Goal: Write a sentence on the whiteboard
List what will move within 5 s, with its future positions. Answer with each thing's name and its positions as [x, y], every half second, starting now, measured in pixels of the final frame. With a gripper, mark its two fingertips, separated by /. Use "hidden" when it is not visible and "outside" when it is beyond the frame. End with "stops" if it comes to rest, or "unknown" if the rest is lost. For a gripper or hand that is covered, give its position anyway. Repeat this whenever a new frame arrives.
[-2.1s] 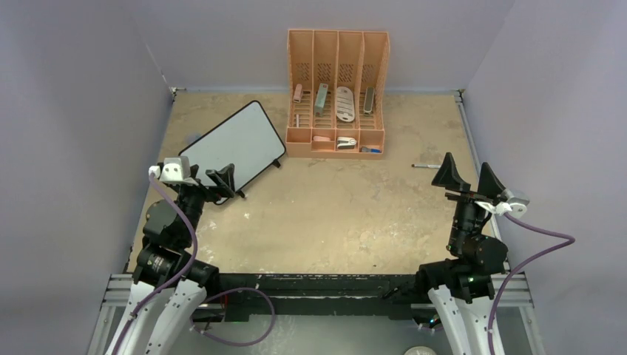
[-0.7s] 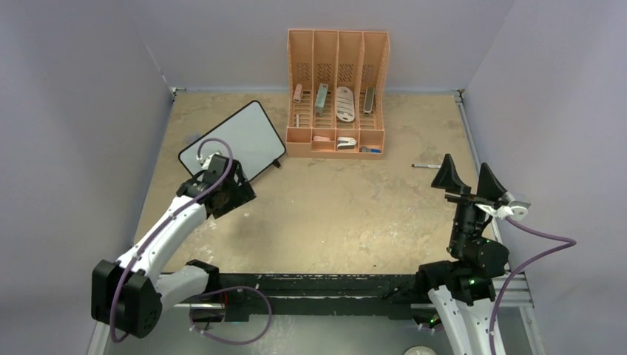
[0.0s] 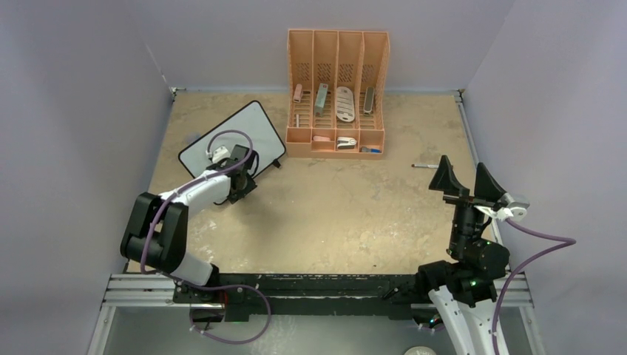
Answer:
black-framed whiteboard: [234, 153] [236, 157] [249, 168] [279, 175] [304, 176] [312, 178] stops
robot's left gripper: [236, 195]/[246, 188] [240, 193]/[242, 191] [247, 213]/[250, 212] [280, 221]/[282, 220] [303, 220]/[306, 218] [309, 223]/[313, 222] [308, 227]/[328, 220] [271, 175]/[301, 174] [226, 131]/[262, 133] [220, 136]/[255, 139] [219, 136]/[255, 139]
robot's right gripper: [445, 154]/[479, 160] [445, 154]/[479, 160] [445, 154]/[479, 160] [445, 154]/[479, 160] [445, 154]/[479, 160] [445, 154]/[479, 160] [435, 148]/[468, 154] [412, 130]/[442, 139] [412, 145]/[438, 160] [423, 154]/[438, 168] [424, 162]/[434, 173]

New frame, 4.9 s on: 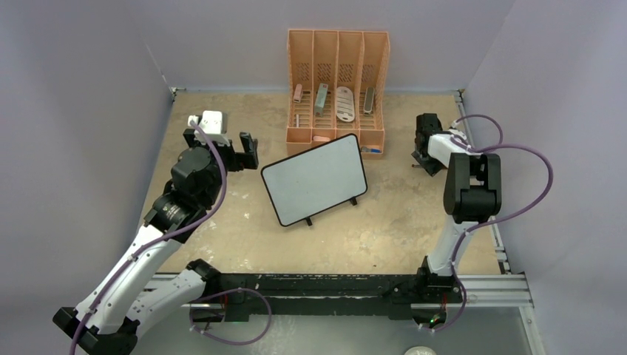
white marker: [428, 166] [428, 166] [425, 174] [402, 161] [396, 129] [360, 144] [327, 155] [313, 163] [308, 166] [304, 172] [305, 171]
red marker cap: hidden [444, 167] hidden hidden [398, 108] [352, 124] [314, 137] [298, 148] [292, 150] [284, 156] [280, 159]
robot's left gripper: [219, 136]/[255, 139] [219, 136]/[255, 139] [226, 135]/[261, 141] [247, 139]/[277, 149] [273, 141]/[300, 148] [283, 144]/[304, 140] [291, 147]/[307, 139] [294, 150]/[306, 142] [300, 147]/[301, 146] [291, 154]/[292, 152] [289, 155]/[289, 153]
robot's right gripper: [424, 162]/[434, 172] [425, 164]/[429, 169] [423, 174]/[424, 176] [402, 163]/[403, 163] [395, 134]/[397, 134] [361, 149]/[363, 149] [329, 160]/[331, 158] [313, 165]/[315, 164] [308, 167]/[310, 165] [301, 174]/[315, 160] [299, 169]/[311, 159]

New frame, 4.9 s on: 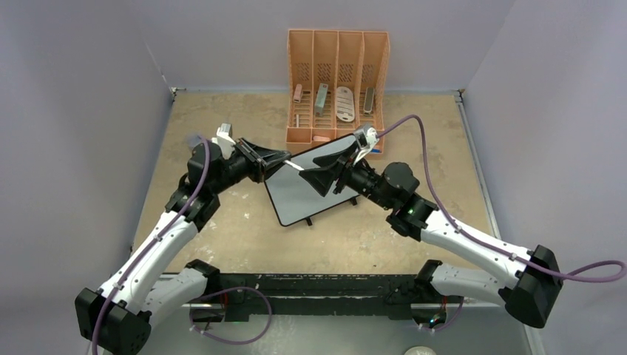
white marker: [305, 172] [305, 169] [304, 168] [304, 168] [304, 171] [305, 171] [310, 173] [317, 171] stops
red marker cap: [280, 159] [279, 158] [279, 158] [279, 158] [280, 162] hidden hidden hidden hidden [235, 185] [235, 185]
robot's left gripper: [289, 155]/[289, 153] [288, 154]/[288, 152] [288, 154]/[288, 152] [288, 153]/[288, 151] [287, 155]/[287, 153] [257, 142]/[257, 139] [240, 140]/[242, 139] [242, 175]/[244, 175] [242, 191]/[244, 191] [237, 193]/[244, 192] [230, 189]/[246, 187]
robot's right gripper: [301, 170]/[313, 159] [295, 168]/[303, 161] [295, 166]/[301, 162] [297, 164]/[298, 163] [299, 167]/[300, 166] [309, 171]/[310, 170] [313, 174]/[314, 173] [320, 171]/[321, 170] stops

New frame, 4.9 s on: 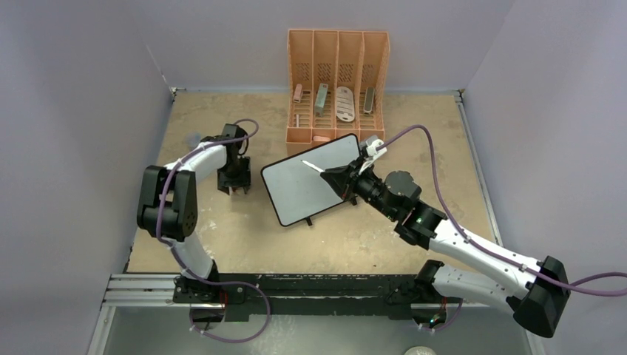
white marker: [321, 172] [324, 171] [323, 171] [319, 175] [313, 182] [304, 185] [295, 190] [288, 194] [287, 191] stops
robot's left gripper: [231, 192]/[245, 191] [224, 158]/[248, 155] [237, 153]/[256, 154] [253, 156]/[264, 160] [269, 167]/[273, 170] [275, 165]/[276, 168] stops
robot's right gripper: [323, 171]/[324, 170] [326, 171]/[327, 170] [325, 171]/[327, 169] [322, 174]/[323, 172] [312, 182]/[313, 181] [303, 185]/[304, 184] [293, 191]/[295, 189] [287, 195]/[289, 194] [285, 190]/[287, 189] [282, 191]/[284, 190] [280, 191]/[282, 190]

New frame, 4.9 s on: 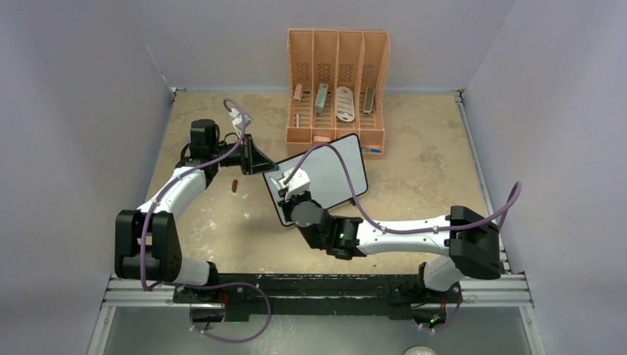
robot's right gripper: [280, 190]/[282, 189] [279, 193]/[281, 192] [282, 195]/[284, 194] [284, 195]/[286, 194] [286, 190]/[288, 190] [287, 189]/[290, 188] [286, 188]/[288, 187] [285, 189]/[287, 188] [284, 197]/[286, 196] [284, 202]/[286, 201] [293, 188]/[295, 188]

